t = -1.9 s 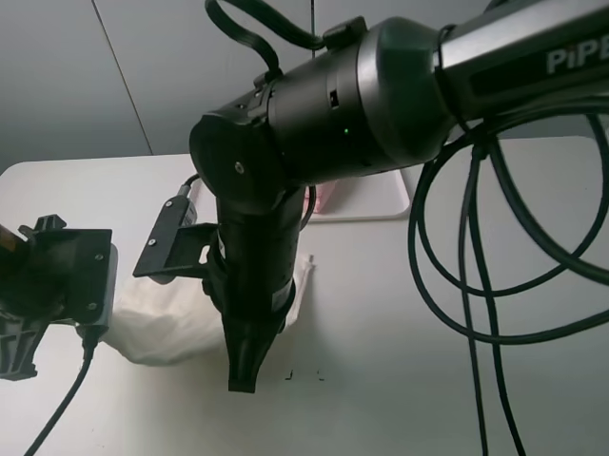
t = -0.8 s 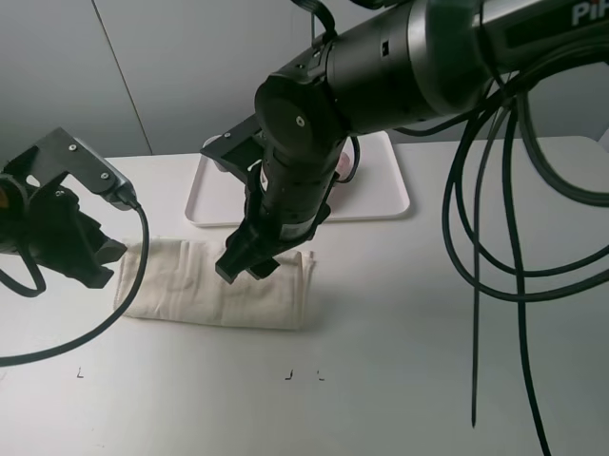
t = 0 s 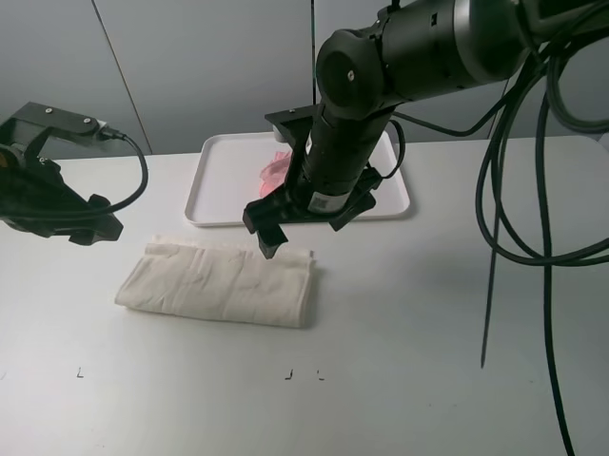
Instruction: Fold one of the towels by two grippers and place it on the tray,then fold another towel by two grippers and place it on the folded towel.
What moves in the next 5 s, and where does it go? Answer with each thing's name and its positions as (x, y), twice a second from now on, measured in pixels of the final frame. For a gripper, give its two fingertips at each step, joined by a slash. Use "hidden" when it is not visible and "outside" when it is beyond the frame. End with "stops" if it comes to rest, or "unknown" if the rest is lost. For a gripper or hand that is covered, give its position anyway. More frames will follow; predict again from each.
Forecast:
left gripper: (89, 243)/(122, 231) (80, 254)/(137, 260) (82, 261)/(139, 267) (84, 269)/(140, 274) (85, 273)/(141, 279) stops
right gripper: (268, 258)/(336, 230) (278, 266)/(344, 237) (279, 267)/(345, 238) (279, 268)/(346, 238) (279, 268)/(346, 239) (279, 267)/(346, 239) (277, 270)/(345, 243) (270, 302)/(337, 281) (264, 306)/(324, 292) (276, 302)/(299, 296) (271, 290)/(278, 287)

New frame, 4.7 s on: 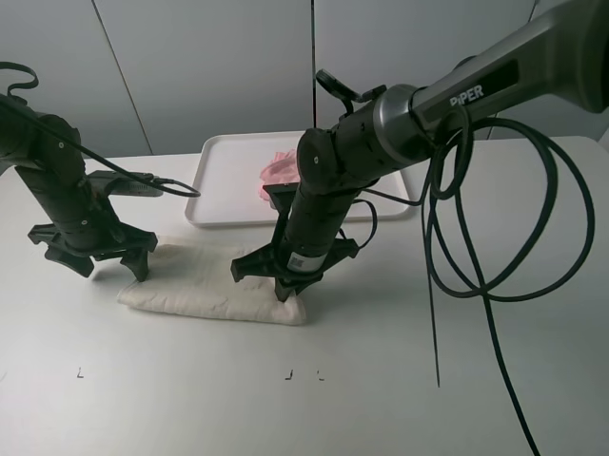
cream white towel: (215, 282) (204, 279) (192, 276) (172, 274) (171, 279) (170, 280) (167, 281) (166, 282) (163, 281) (158, 279) (155, 277)
left gripper: (88, 276)/(143, 281) (88, 276)/(143, 281) (88, 276)/(143, 281) (88, 277)/(143, 281) (88, 277)/(143, 281) (88, 277)/(143, 281) (88, 277)/(142, 281) (83, 261)/(140, 265) (77, 211)/(136, 213) (80, 201)/(139, 203) (81, 199)/(139, 201)
right gripper: (282, 300)/(288, 297) (263, 282)/(269, 279) (244, 263)/(250, 260) (197, 250)/(204, 248) (178, 264)/(185, 262) (177, 265)/(184, 263) (168, 274)/(175, 273) (165, 276)/(171, 275) (147, 272)/(163, 273) (87, 257)/(140, 267) (140, 253)/(190, 264)

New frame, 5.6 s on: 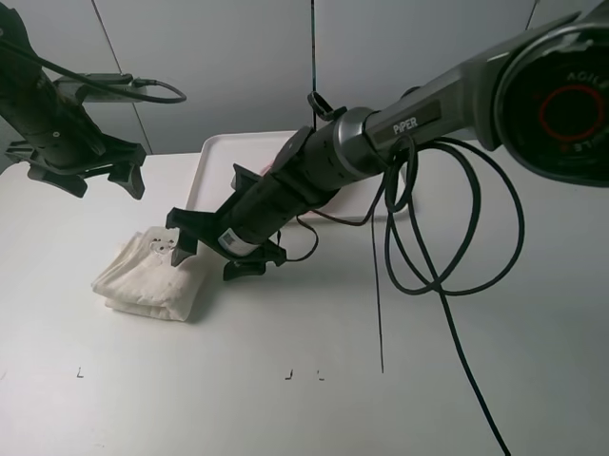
cream white towel: (154, 276) (153, 275) (166, 233) (193, 162) (246, 133) (273, 159) (283, 165) stops
left gripper: (82, 197)/(140, 199) (83, 197)/(141, 199) (83, 197)/(141, 200) (83, 198)/(140, 201) (83, 199)/(140, 202) (82, 199)/(139, 203) (80, 199)/(137, 203) (72, 199)/(127, 203) (23, 203)/(61, 203) outside outside
right gripper: (173, 266)/(225, 280) (178, 278)/(191, 282) (189, 236)/(195, 238) (212, 158)/(218, 160) (261, 127)/(267, 129) (287, 158)/(293, 160) (306, 132)/(337, 131) (330, 91)/(394, 83) (409, 93)/(489, 75) outside outside

